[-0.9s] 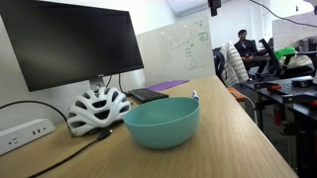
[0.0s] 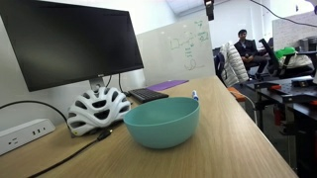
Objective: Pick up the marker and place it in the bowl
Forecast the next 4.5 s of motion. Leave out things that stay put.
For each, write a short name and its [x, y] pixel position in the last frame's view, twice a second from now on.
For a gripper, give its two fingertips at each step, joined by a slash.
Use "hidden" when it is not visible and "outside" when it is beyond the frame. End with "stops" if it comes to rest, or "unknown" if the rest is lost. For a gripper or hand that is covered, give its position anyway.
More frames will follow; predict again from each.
white marker with blue cap: [195, 95] [195, 95] [195, 95] [195, 95] [195, 95] [193, 94] [182, 84] [171, 75] [172, 77] [164, 91]
gripper: [210, 21]/[209, 16] [200, 58]/[190, 60] [197, 74]/[181, 79] [201, 80]/[183, 84] [206, 88]/[189, 93] [199, 93]/[192, 95] [187, 89]/[183, 89] [170, 75]/[165, 76] [167, 78]/[161, 79] [158, 92]/[152, 93]

